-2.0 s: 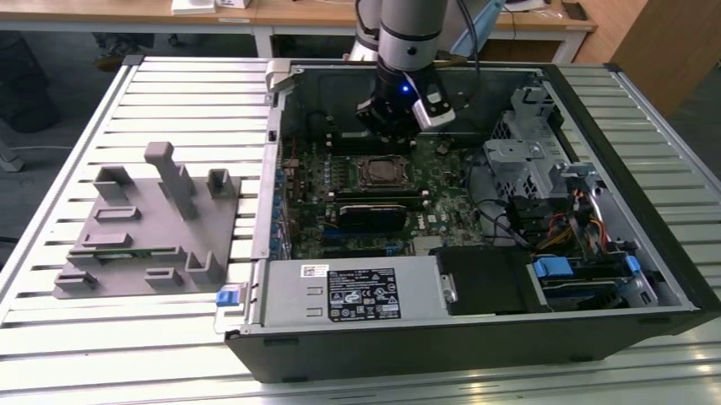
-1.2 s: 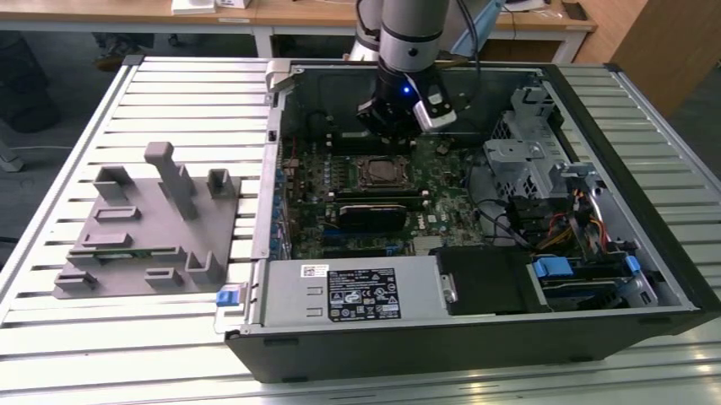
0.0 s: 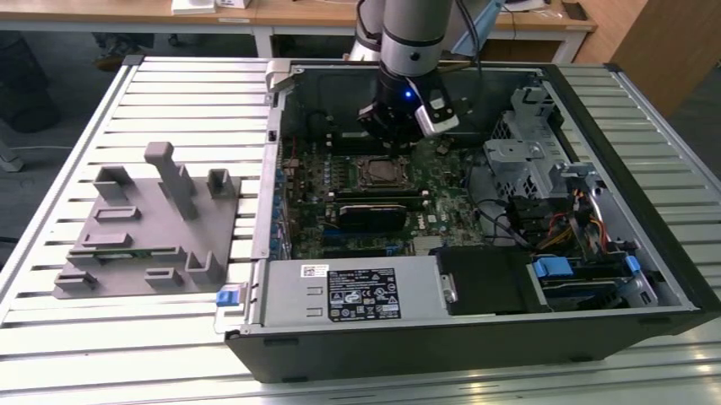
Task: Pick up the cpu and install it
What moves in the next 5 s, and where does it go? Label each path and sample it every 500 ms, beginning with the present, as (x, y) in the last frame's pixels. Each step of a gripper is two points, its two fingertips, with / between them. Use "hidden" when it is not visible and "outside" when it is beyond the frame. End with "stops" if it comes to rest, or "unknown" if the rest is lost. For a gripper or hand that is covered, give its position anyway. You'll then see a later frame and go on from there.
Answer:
gripper: (392, 158)/(392, 158) (392, 157)/(392, 157) (393, 152)/(393, 152) (394, 152)/(393, 152) (394, 157)/(394, 157) (395, 163)/(395, 163) (396, 167)/(396, 167) (397, 170)/(396, 170) (398, 175)/(397, 175) (397, 180)/(397, 180) (394, 181)/(393, 181)

